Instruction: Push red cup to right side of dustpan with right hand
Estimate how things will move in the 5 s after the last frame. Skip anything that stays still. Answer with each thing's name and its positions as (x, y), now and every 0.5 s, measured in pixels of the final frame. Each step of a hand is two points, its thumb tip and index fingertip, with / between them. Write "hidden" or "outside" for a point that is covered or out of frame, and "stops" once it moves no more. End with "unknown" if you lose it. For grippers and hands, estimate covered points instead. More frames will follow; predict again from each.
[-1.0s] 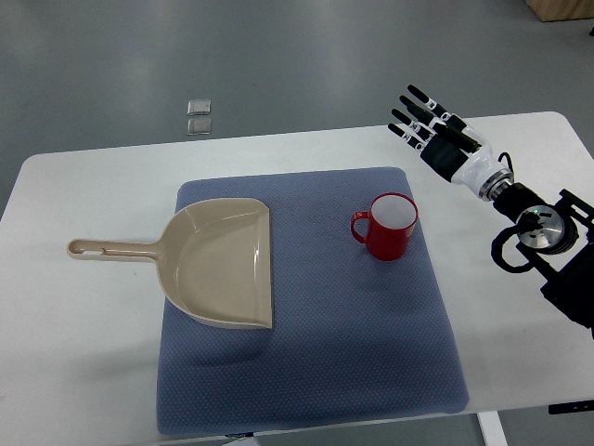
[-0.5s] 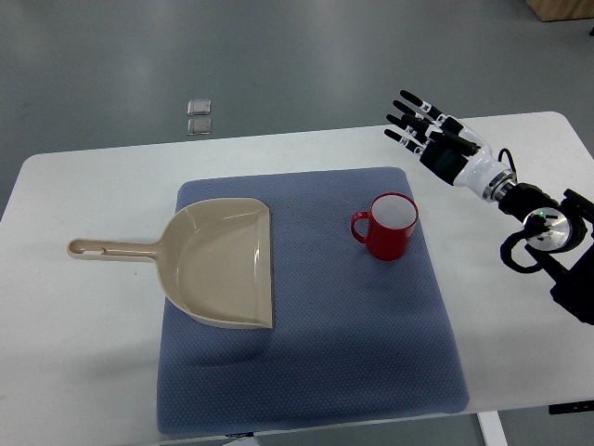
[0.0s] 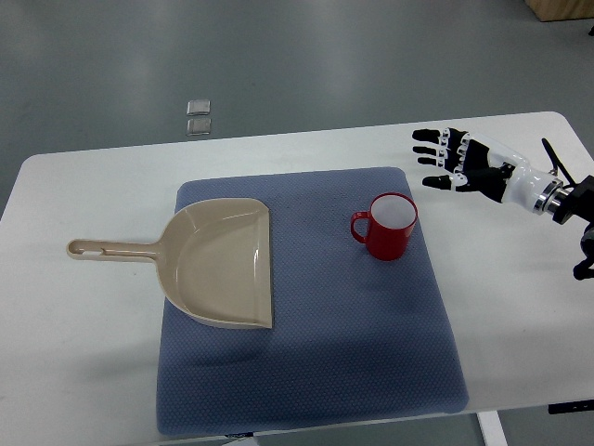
red cup: (388, 227) (388, 227) (388, 227) (388, 227) (386, 227) (384, 228) (381, 229) (372, 231) (331, 239) (318, 243) (303, 252)
right robot hand: (423, 182)/(413, 136) (404, 204)/(399, 151) (396, 212)/(394, 160) (389, 220)/(390, 168) (380, 227)/(383, 176) (372, 234)/(376, 183) (363, 239)/(368, 189) (351, 243)/(357, 193) (311, 248)/(316, 197) (297, 253)/(302, 201) (282, 267)/(285, 212)

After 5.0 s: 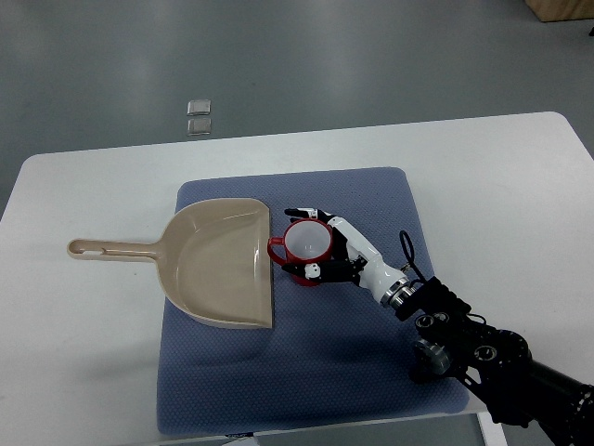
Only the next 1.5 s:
right robot hand: (282, 267)/(285, 212) (276, 275)/(277, 218) (279, 234)/(287, 182) (298, 184)/(312, 142)

